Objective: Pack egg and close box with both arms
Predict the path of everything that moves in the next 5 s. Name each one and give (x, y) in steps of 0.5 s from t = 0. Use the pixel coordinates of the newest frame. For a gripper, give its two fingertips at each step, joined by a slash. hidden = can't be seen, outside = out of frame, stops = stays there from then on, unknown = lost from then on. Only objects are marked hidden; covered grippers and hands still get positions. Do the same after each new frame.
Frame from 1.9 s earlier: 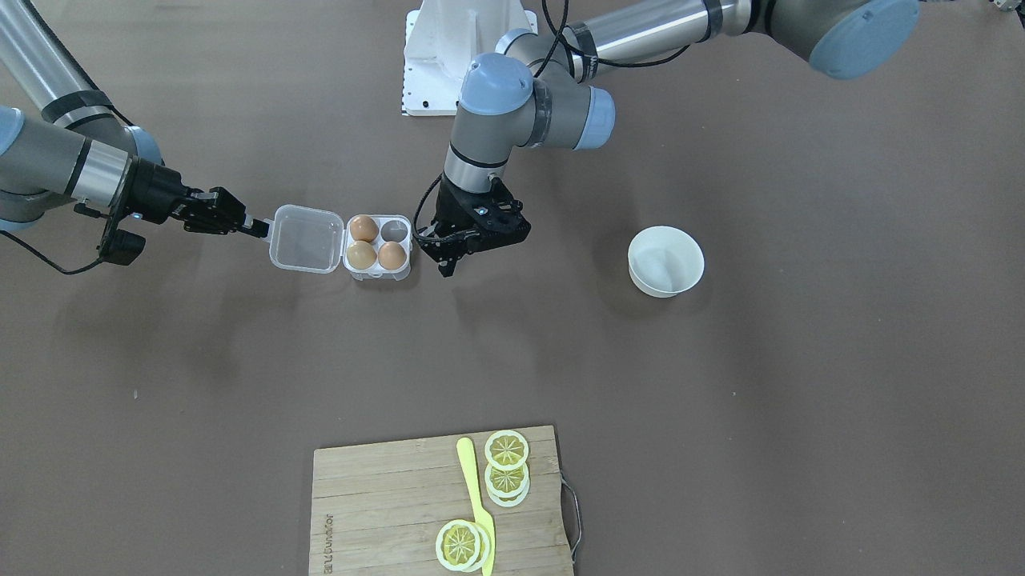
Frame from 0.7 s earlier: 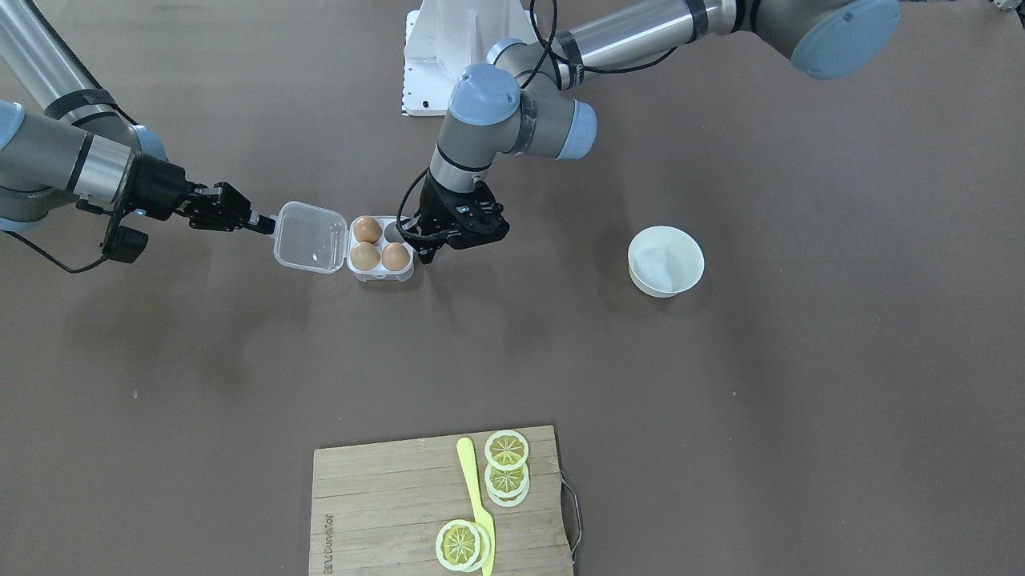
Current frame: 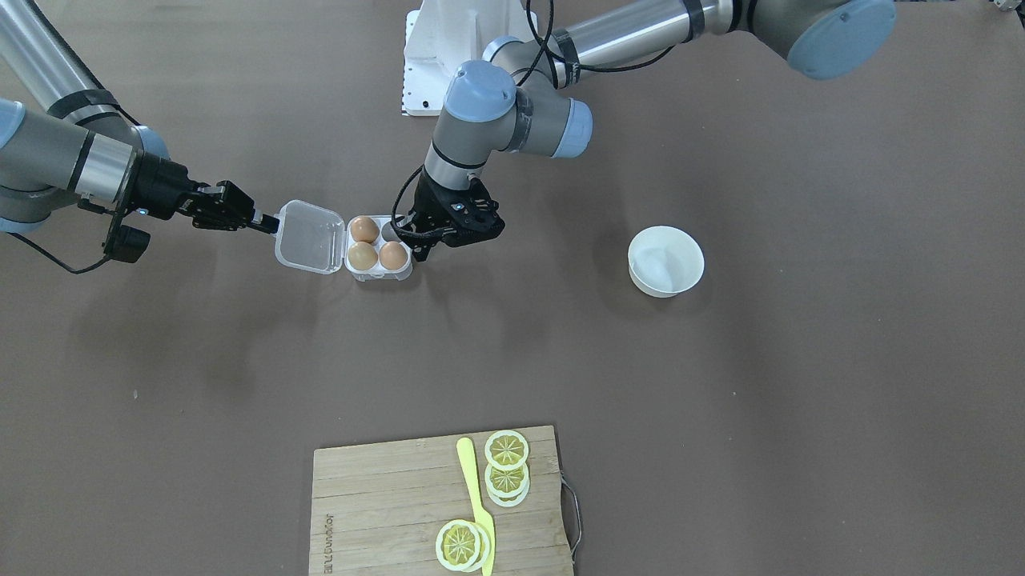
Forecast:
clear plastic egg box: (344, 242) (348, 242) (351, 243) (352, 246) (354, 249) (358, 249) (362, 248) stops
robot's right gripper: (277, 229)/(277, 229) (288, 228)/(287, 228) (295, 228)/(295, 228) (300, 227)/(299, 227) (306, 222)/(305, 222) (319, 217)/(318, 217) (327, 213)/(326, 214) (331, 216)/(331, 217) (335, 217)/(334, 217) (341, 216)/(341, 217) (348, 216)/(347, 216)

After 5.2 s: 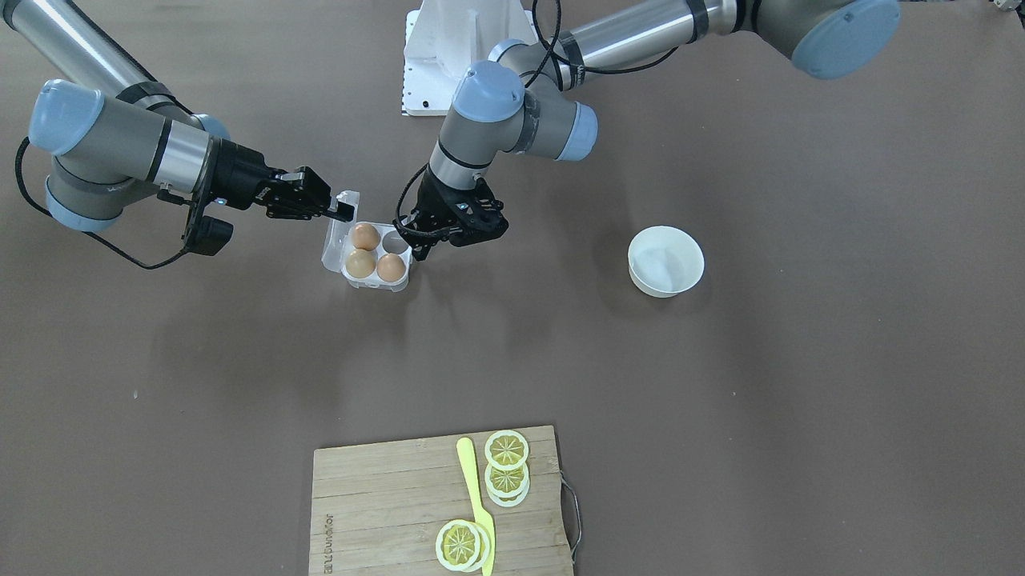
robot's left gripper: (414, 264)/(414, 264) (414, 264)/(414, 264) (414, 263)/(414, 263) (416, 262)/(416, 262) (417, 262)/(417, 262) (417, 262)/(417, 262) (417, 263)/(417, 263) (442, 258)/(442, 258) (448, 257)/(448, 257) (474, 256)/(442, 258) (595, 284)/(546, 292)
robot's right gripper: (351, 217)/(350, 217) (363, 219)/(362, 219) (369, 220)/(369, 221) (373, 220)/(373, 221) (380, 220)/(379, 221) (381, 220)/(380, 220) (386, 218)/(380, 221) (388, 217)/(382, 221) (389, 216)/(381, 221) (374, 210)/(348, 227) (256, 246)/(226, 260)

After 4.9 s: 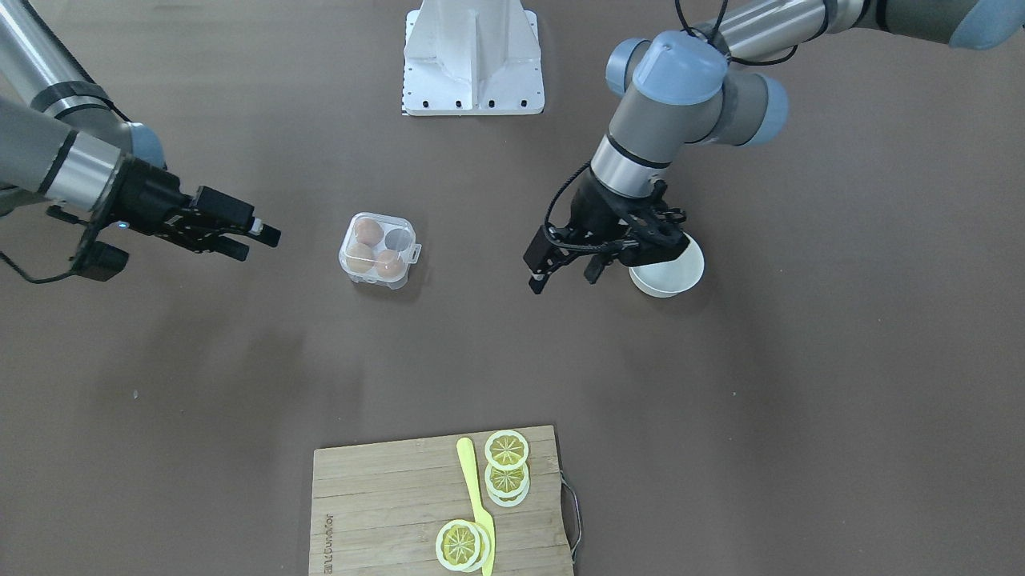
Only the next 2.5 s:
robot's left gripper: (576, 282)/(529, 289) (783, 291)/(722, 298) (954, 271)/(890, 274) outside/(989, 248) outside/(1012, 245) outside/(1015, 234)
robot's right gripper: (273, 240)/(244, 255) (108, 300)/(57, 313) outside outside outside outside

